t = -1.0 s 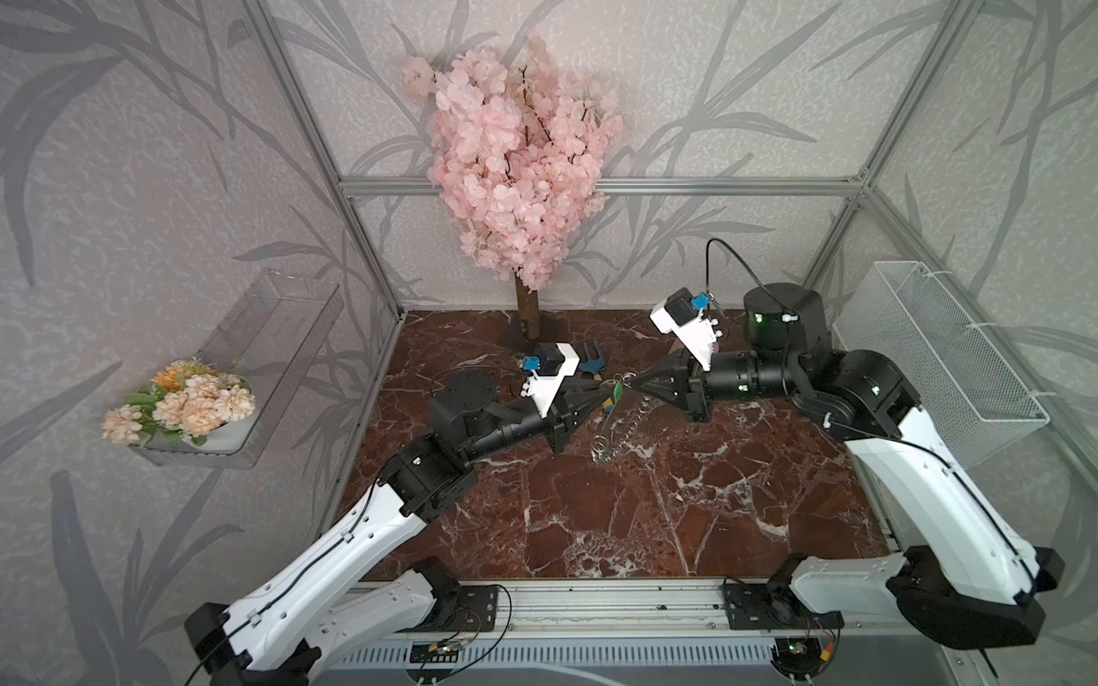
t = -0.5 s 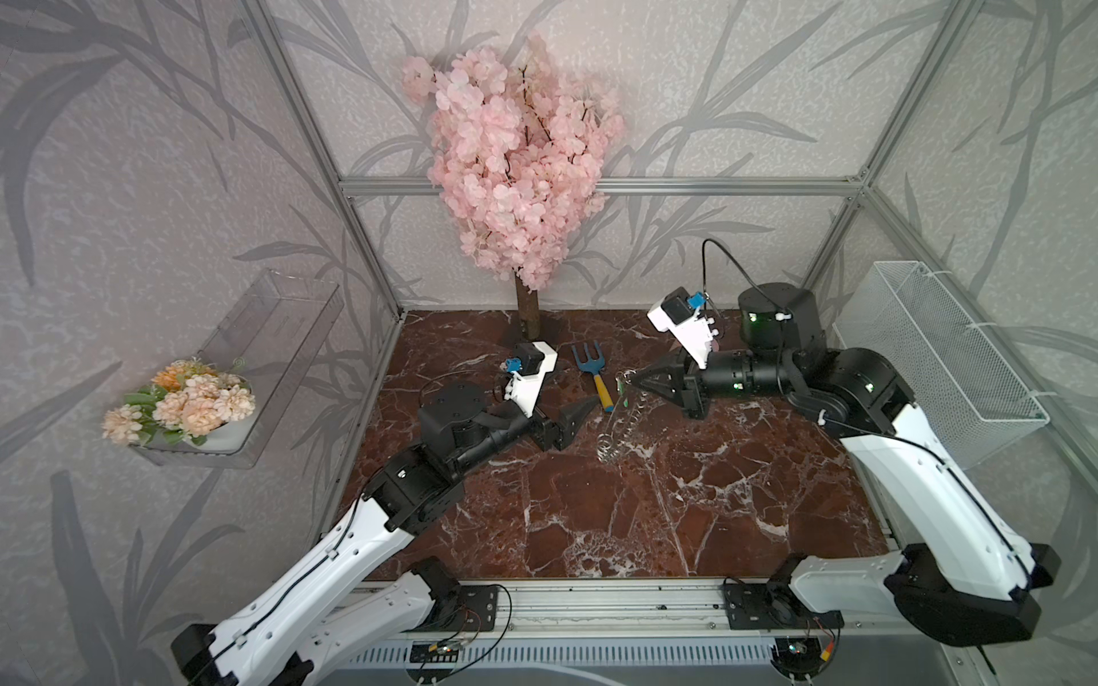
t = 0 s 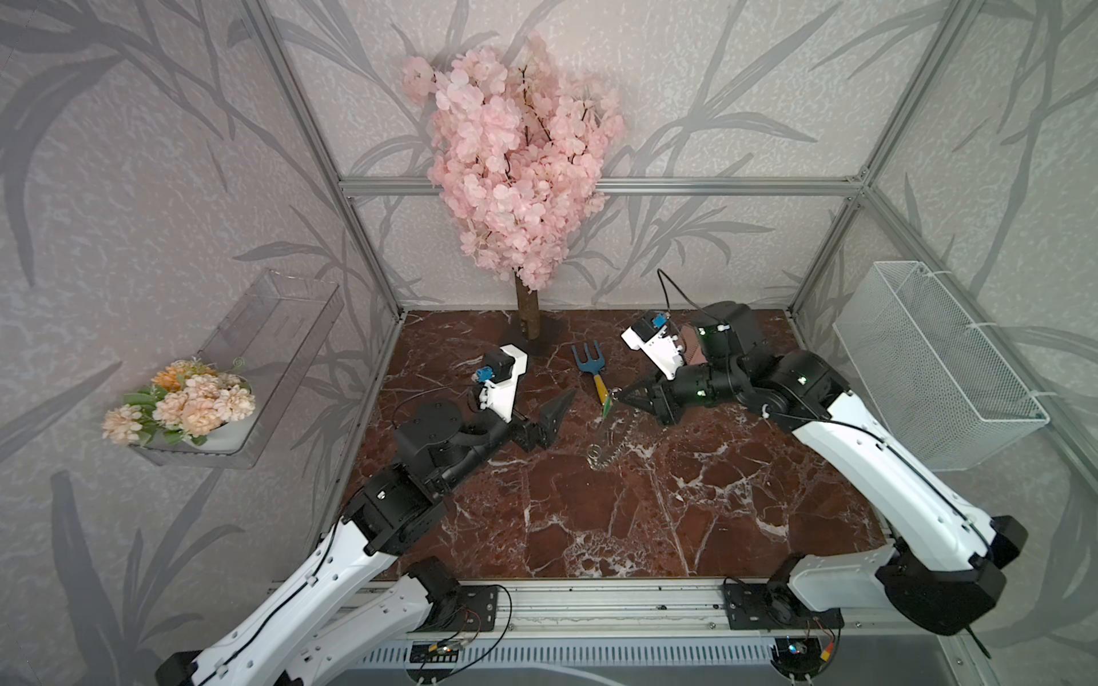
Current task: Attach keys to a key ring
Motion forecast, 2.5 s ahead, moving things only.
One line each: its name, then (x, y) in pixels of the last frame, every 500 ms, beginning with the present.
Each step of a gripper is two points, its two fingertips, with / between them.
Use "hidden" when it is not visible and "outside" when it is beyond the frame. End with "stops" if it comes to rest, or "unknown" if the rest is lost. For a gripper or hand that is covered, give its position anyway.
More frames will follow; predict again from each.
large metal key ring: (607, 434) (596, 442) (590, 451) (593, 461) stops
key with green tag: (607, 410) (590, 421) (589, 438) (610, 464) (628, 485) (628, 485)
left gripper: (575, 389)/(552, 403) (575, 390)/(551, 404) (575, 390)/(552, 402) (575, 387)/(556, 395) (553, 389)/(547, 390) (442, 415)/(487, 394)
right gripper: (618, 398)/(618, 394) (602, 414)/(600, 411) (602, 425)/(597, 417) (626, 428)/(615, 410) (655, 429)/(642, 404) (703, 419)/(704, 398)

